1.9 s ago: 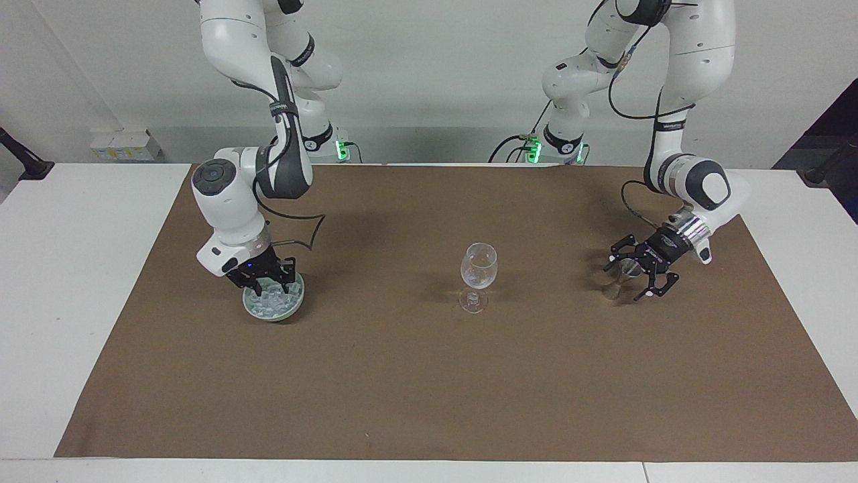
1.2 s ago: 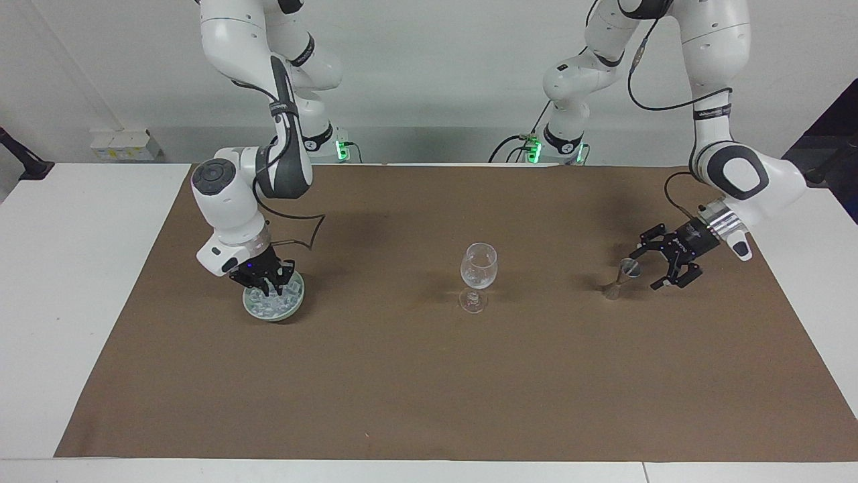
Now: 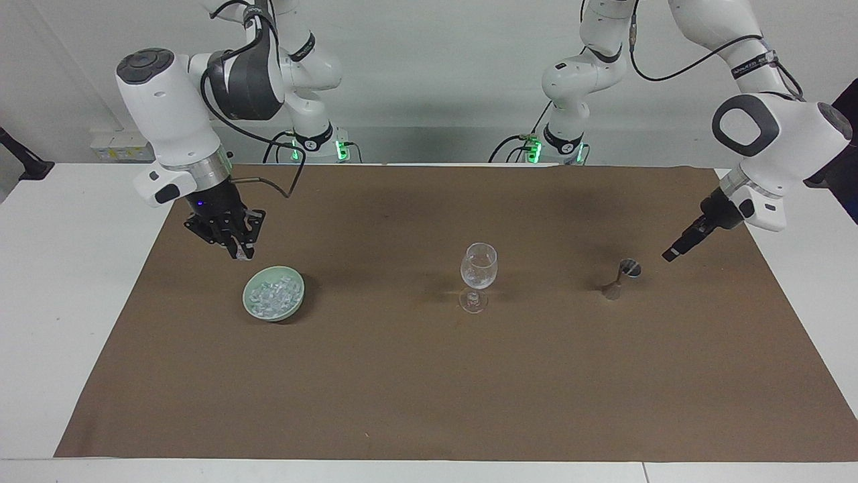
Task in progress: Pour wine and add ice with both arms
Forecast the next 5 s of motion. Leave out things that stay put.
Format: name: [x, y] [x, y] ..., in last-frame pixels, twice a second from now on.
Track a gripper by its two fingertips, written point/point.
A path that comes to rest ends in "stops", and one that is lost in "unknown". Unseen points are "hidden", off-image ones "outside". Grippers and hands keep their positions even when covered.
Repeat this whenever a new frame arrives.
clear ice cube: [244, 255] [240, 251] [253, 243] [304, 233] [374, 218] [422, 210] [446, 222] [462, 230] [470, 237] [477, 247] [478, 254]
robot's left gripper: [668, 258]/[683, 243] [654, 249]/[683, 243] [620, 241]/[657, 242] [603, 227]/[643, 231] [630, 202]/[675, 205] [660, 169]/[708, 171] [657, 169]/[705, 173] [658, 169]/[706, 173] [663, 167]/[710, 171] [650, 160]/[696, 163] [648, 154]/[694, 157]
robot's right gripper: [238, 256]/[250, 255] [235, 252]/[247, 251] [242, 243]/[254, 243] [299, 234]/[310, 234] [371, 218]/[383, 218] [416, 205]/[428, 204] [442, 225]/[453, 223] [459, 231]/[470, 229] [471, 239]/[481, 237] [471, 247]/[482, 245] [473, 258]/[484, 255]

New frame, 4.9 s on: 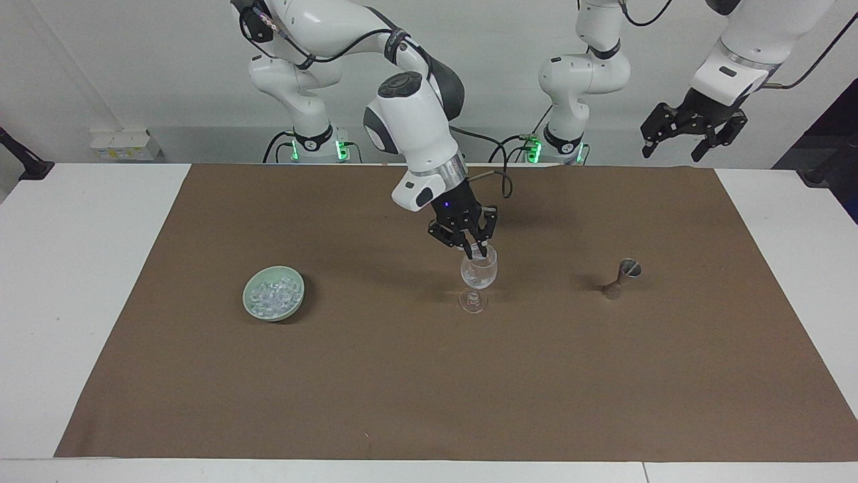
clear ice cube: [477, 254] [480, 255] [485, 252] [484, 258] [477, 278] stops
robot's right gripper: [473, 255]/[483, 253] [476, 257]/[487, 255] [481, 254]/[491, 252] [480, 255]/[491, 252] [474, 256]/[498, 251] [474, 255]/[501, 248] [453, 254]/[489, 246] [401, 235]/[442, 230] [344, 200]/[391, 199] [302, 191]/[353, 192] [254, 186]/[306, 189]

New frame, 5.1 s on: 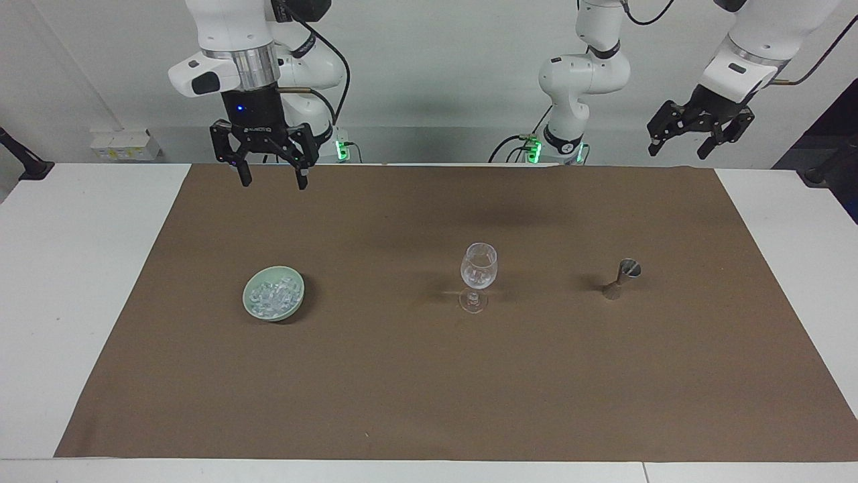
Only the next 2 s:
robot's right gripper: [249, 182]/[301, 185] [222, 155]/[275, 159] [215, 156]/[265, 156] [208, 158]/[260, 159] [214, 181]/[264, 181]

